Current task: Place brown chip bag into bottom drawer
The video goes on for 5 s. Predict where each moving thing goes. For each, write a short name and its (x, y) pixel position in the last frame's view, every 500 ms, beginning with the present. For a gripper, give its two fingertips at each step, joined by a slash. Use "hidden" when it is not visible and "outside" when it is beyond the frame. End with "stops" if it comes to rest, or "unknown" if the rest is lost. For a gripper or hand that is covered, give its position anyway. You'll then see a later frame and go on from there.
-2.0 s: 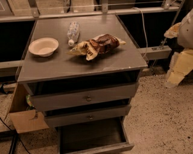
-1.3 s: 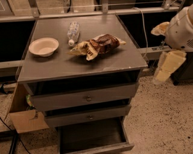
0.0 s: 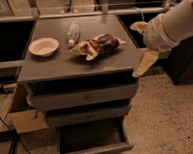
robot gripper: (131, 27)/(135, 75) (120, 23)/(128, 70) (109, 18)/(121, 65) (101, 17)/(113, 61) (96, 17)/(109, 58) (96, 17)/(109, 56) (97, 19)/(108, 56) (97, 22)/(107, 57) (93, 29)/(104, 62) (90, 31)/(100, 61) (86, 33)/(95, 60)

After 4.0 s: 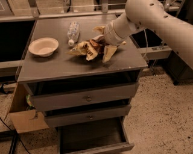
brown chip bag: (97, 47) (96, 46) (95, 46) (95, 46) (95, 46) (96, 46) (96, 46) (96, 45) (97, 45) (99, 45) (103, 48)
robot gripper: (93, 29)/(104, 62) (90, 31)/(100, 61) (86, 33)/(95, 60) (87, 34)/(96, 60) (90, 37)/(97, 59) (93, 39)/(98, 58) (95, 40)/(98, 54) (96, 41)/(98, 51) (97, 39)/(99, 49) (99, 37)/(101, 47) (103, 39)/(105, 50)

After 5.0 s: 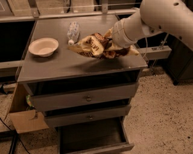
brown chip bag: (103, 48) (108, 57) (111, 60) (113, 63) (116, 70) (117, 79) (114, 90) (111, 103) (108, 115) (107, 124) (109, 125)
robot gripper: (103, 39)/(105, 50) (107, 48)/(109, 59) (109, 52)/(111, 63) (111, 54)/(113, 65) (114, 60)/(115, 72) (114, 68)/(115, 81) (112, 80)/(112, 93) (109, 94)/(110, 106) (106, 106)/(107, 118) (104, 116)/(106, 126) (105, 117)/(107, 127)

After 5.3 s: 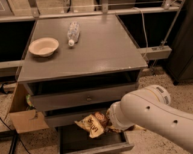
brown chip bag: (109, 124) (112, 124) (115, 124) (118, 124) (120, 128) (119, 129) (116, 130) (112, 131) (111, 131) (110, 131) (109, 131)
robot gripper: (106, 116)/(107, 126) (109, 117)/(111, 126) (112, 117)/(114, 126) (116, 119)/(117, 127) (118, 123)/(119, 131) (117, 123)/(118, 131) (114, 125)/(115, 132) (110, 126)/(112, 133) (109, 126)/(111, 133) (109, 126)/(110, 132) (107, 126)/(109, 132)

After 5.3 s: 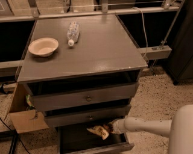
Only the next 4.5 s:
brown chip bag: (108, 131) (106, 131) (104, 131) (102, 131) (102, 129) (101, 127) (101, 128) (102, 129) stops
robot gripper: (107, 125)/(108, 132) (104, 126)/(106, 132) (102, 126)/(103, 132) (100, 126)/(102, 131) (101, 125)/(102, 130) (101, 123)/(103, 129) (101, 123)/(103, 129) (101, 123)/(103, 129) (101, 124)/(103, 130) (100, 121)/(102, 133)

